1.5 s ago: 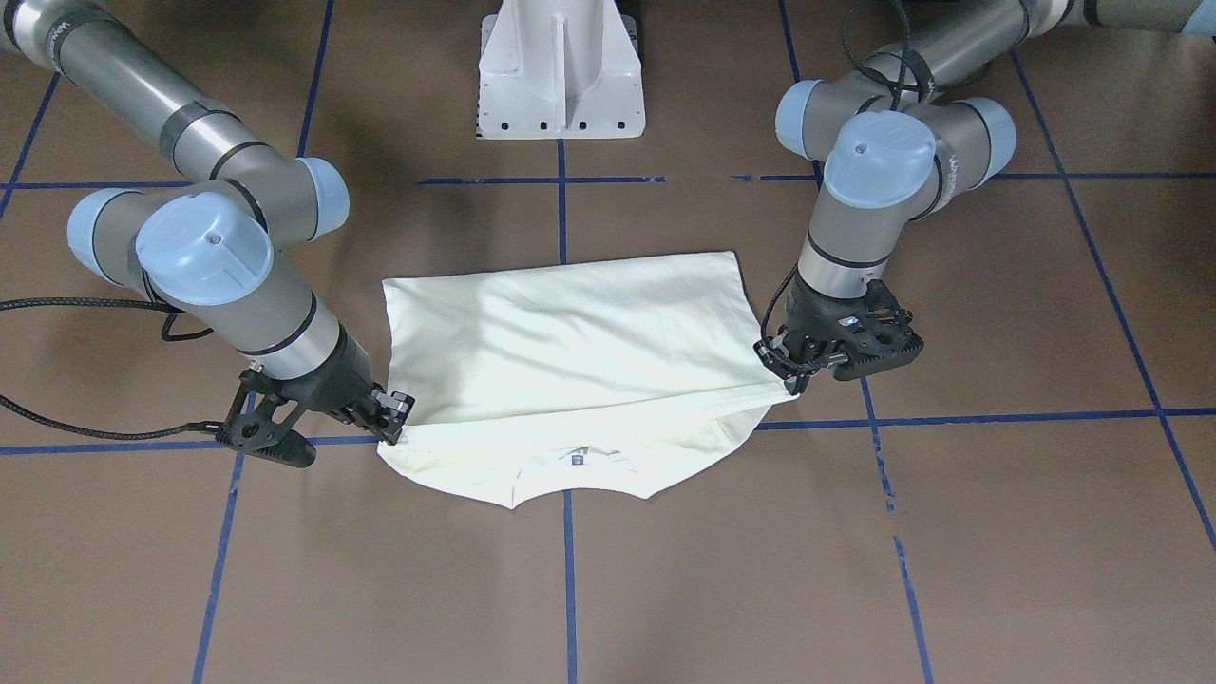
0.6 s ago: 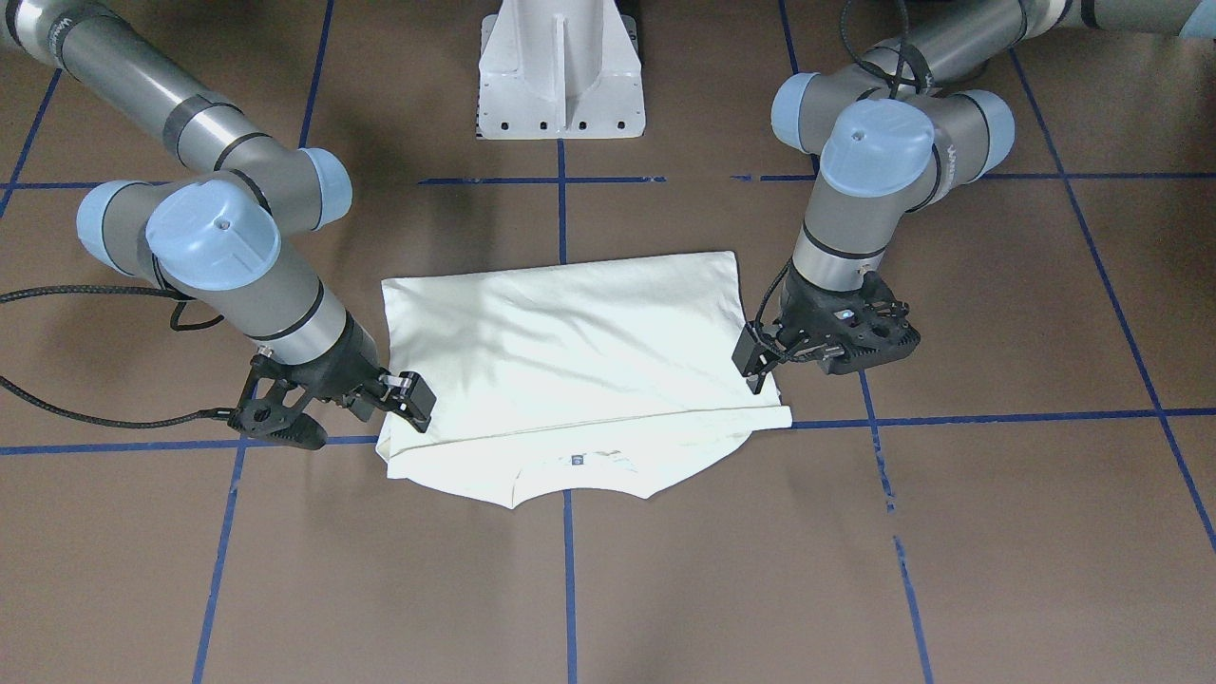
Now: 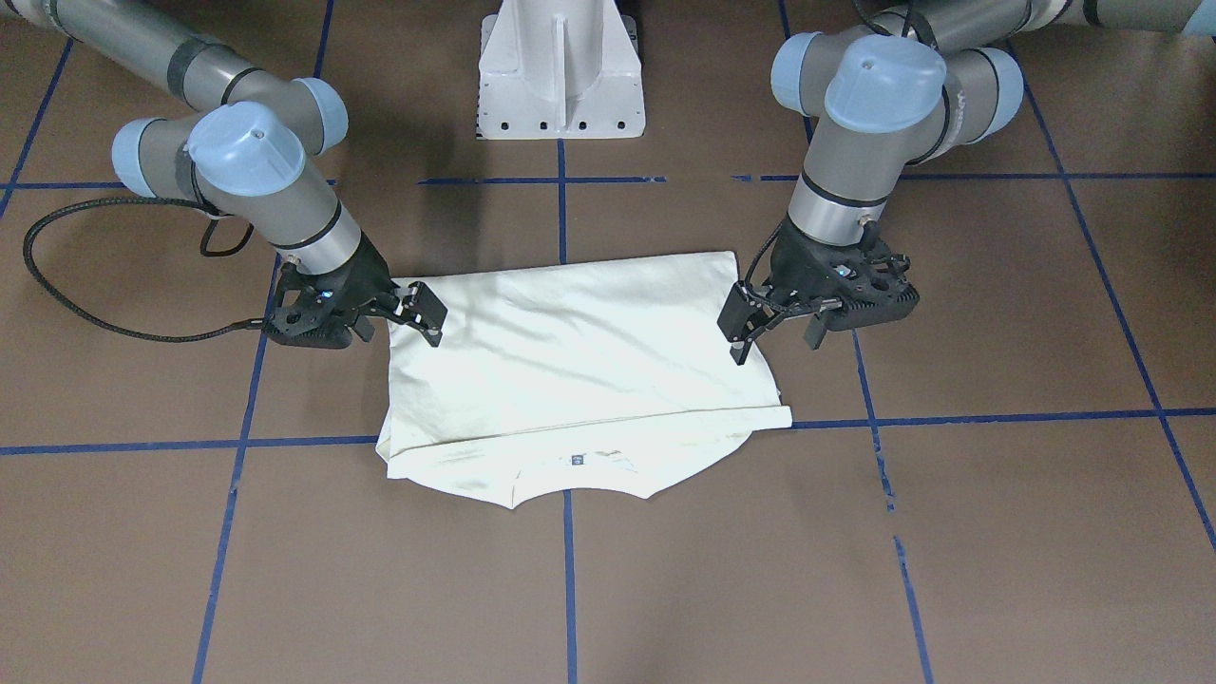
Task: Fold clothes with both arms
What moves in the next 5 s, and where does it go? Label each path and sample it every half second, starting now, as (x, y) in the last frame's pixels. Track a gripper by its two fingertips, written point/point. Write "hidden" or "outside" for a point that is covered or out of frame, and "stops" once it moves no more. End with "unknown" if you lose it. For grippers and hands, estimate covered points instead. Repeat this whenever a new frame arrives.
white t-shirt: (574, 374) (574, 374) (572, 373) (539, 346) (507, 319) (473, 292) (447, 270) stops
robot's left gripper: (802, 340)/(734, 353) (792, 327)/(723, 338) (789, 324)/(720, 333) (789, 323)/(719, 333) (785, 320)/(716, 329) (754, 298)/(686, 306) (673, 229)/(621, 246) (640, 195)/(601, 215) (635, 197)/(605, 214) (633, 201)/(609, 215) (623, 210)/(622, 210)
robot's right gripper: (433, 327)/(373, 323) (426, 309)/(369, 304) (416, 305)/(388, 303) (395, 272)/(394, 272) (344, 183)/(343, 183) (325, 128)/(314, 128) (360, 150)/(308, 152) (362, 166)/(304, 174) stops

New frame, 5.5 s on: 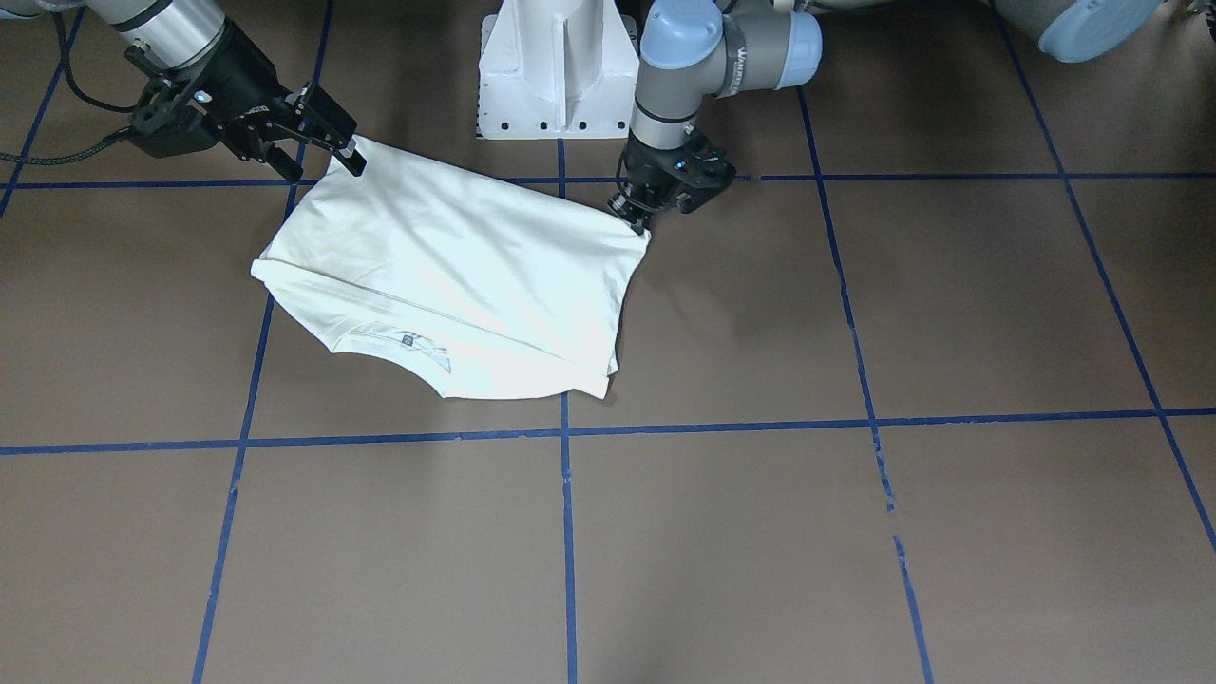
white t-shirt: (458, 279) (494, 317) (529, 353) (545, 379) (548, 384) (551, 389) stops
robot's left gripper: (648, 244)/(647, 244) (681, 357)/(680, 358) (678, 482)/(677, 482) (665, 520)/(664, 520) (682, 524)/(681, 524) (708, 524)/(687, 535) (740, 477)/(678, 503) (761, 390)/(695, 410) (773, 333)/(707, 346) (761, 323)/(696, 335) (760, 321)/(695, 333)
robot's right gripper: (361, 173)/(303, 180) (359, 174)/(301, 181) (358, 178)/(300, 185) (357, 185)/(299, 190) (358, 187)/(300, 192) (359, 189)/(301, 194) (380, 224)/(320, 226) (445, 242)/(379, 242) (506, 250)/(442, 250) (499, 245)/(436, 243) (491, 236)/(430, 232)

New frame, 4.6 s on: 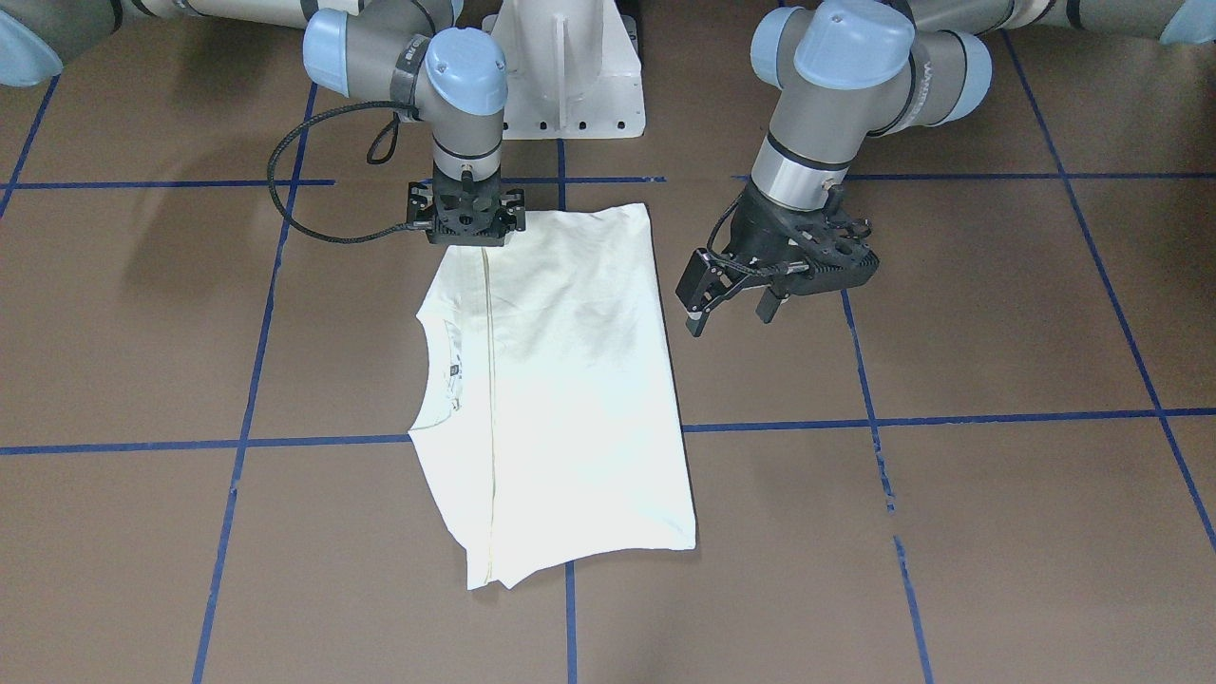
robot's left gripper: (761, 322)/(695, 334) (759, 320)/(694, 333) (748, 314)/(685, 327) (735, 308)/(672, 320) (728, 305)/(666, 317) (701, 274)/(649, 291) (654, 213)/(619, 238) (651, 195)/(619, 220) (653, 200)/(623, 224) (646, 207)/(629, 221) (637, 215)/(636, 215)
robot's right gripper: (498, 243)/(436, 241) (490, 235)/(429, 231) (478, 235)/(417, 231) (447, 254)/(384, 248) (420, 259)/(352, 254) (468, 247)/(398, 252) (491, 234)/(421, 245) stops

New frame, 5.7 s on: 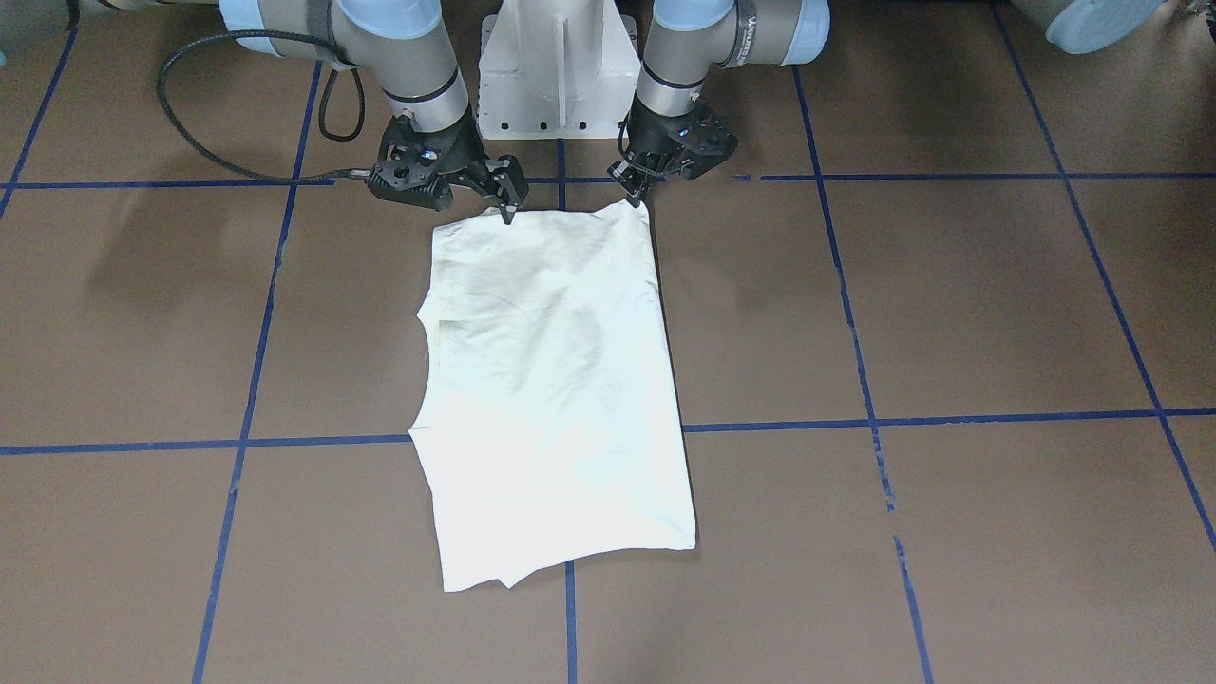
robot's right gripper: (507, 221)/(443, 210) (501, 219)/(449, 196) (503, 223)/(452, 200) (505, 238)/(455, 215) (497, 240)/(448, 215) stops

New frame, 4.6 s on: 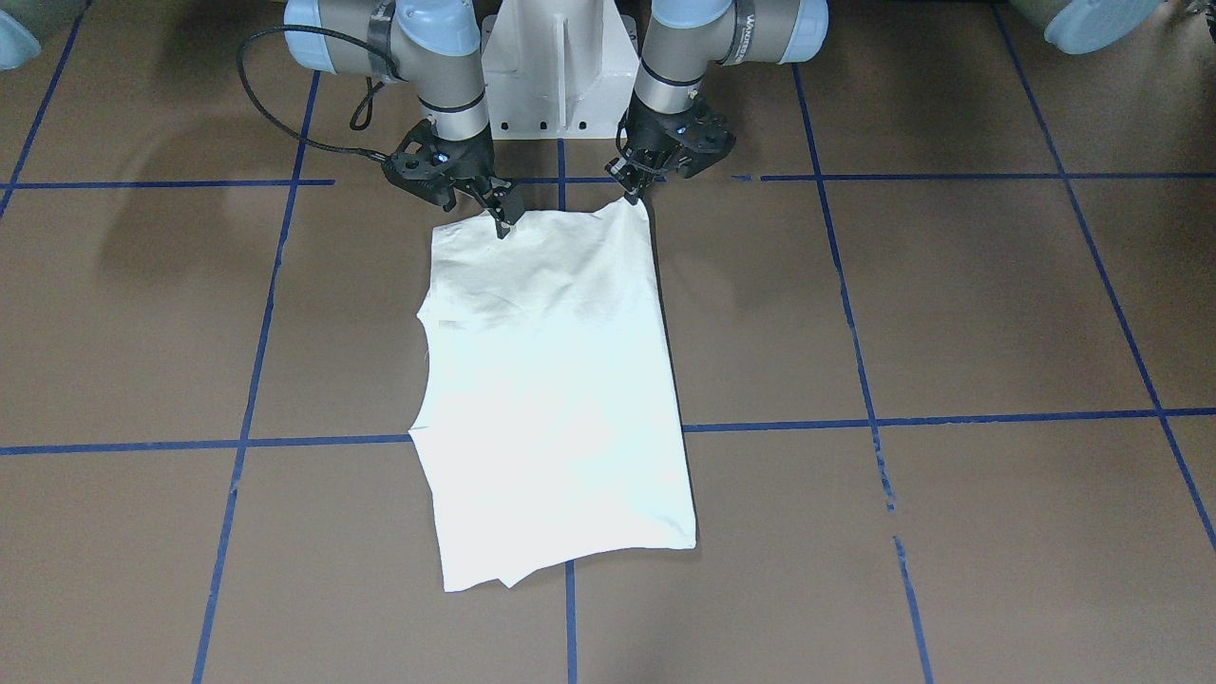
white t-shirt: (551, 393) (551, 393) (551, 393) (551, 393) (551, 393) (551, 393) (550, 392) (549, 388) (548, 385) (553, 367) (562, 344)
robot's left gripper: (633, 202)/(632, 203) (632, 202)/(631, 203) (633, 202)/(631, 203) (633, 202)/(632, 203) (633, 203)/(632, 204) (634, 203)/(633, 204) (634, 203)/(633, 204) (634, 203)/(633, 204) (634, 204)/(633, 204) (634, 203)/(633, 204) (632, 174)/(631, 175)
robot's right gripper: (502, 236)/(453, 212) (495, 244)/(447, 219) (494, 246)/(447, 221) (479, 240)/(466, 233) (474, 236)/(472, 235) (485, 241)/(462, 228) (494, 243)/(446, 217) (492, 243)/(447, 218) (478, 237)/(464, 229) (479, 232)/(478, 231) (489, 215)/(487, 214)

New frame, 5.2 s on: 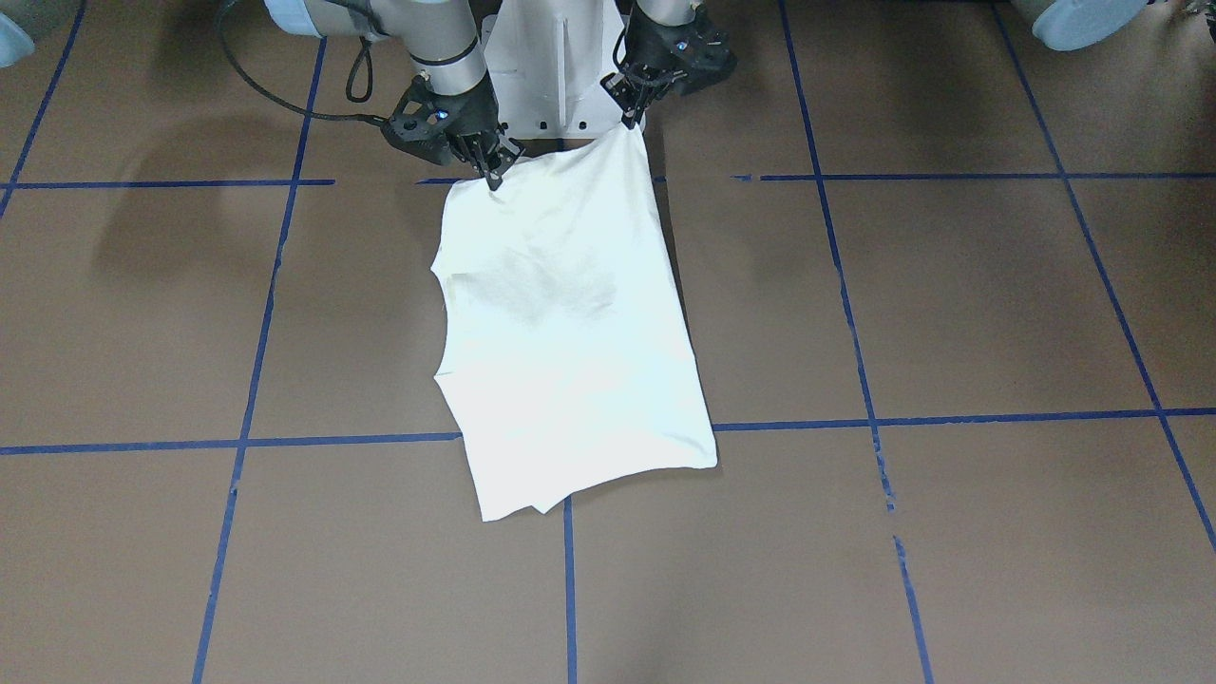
white t-shirt: (566, 332) (574, 347) (581, 361) (589, 376) (588, 378) (587, 380) (585, 382) (585, 382) (585, 382) (585, 375) (585, 359)
robot's left gripper: (630, 131)/(629, 131) (634, 103)/(632, 103) (661, 180)/(660, 180) (696, 337)/(695, 337) (720, 404)/(699, 414) (754, 405)/(695, 425) (718, 358)/(668, 365) (677, 333)/(631, 337) (670, 327)/(624, 330) (663, 296)/(614, 293) (638, 247)/(589, 238)
robot's right gripper: (494, 192)/(493, 191) (501, 152)/(499, 151) (515, 229)/(513, 228) (544, 378)/(543, 377) (534, 436)/(519, 428) (524, 462)/(462, 435) (475, 447)/(405, 422) (441, 441)/(367, 416) (431, 444)/(357, 420) stops

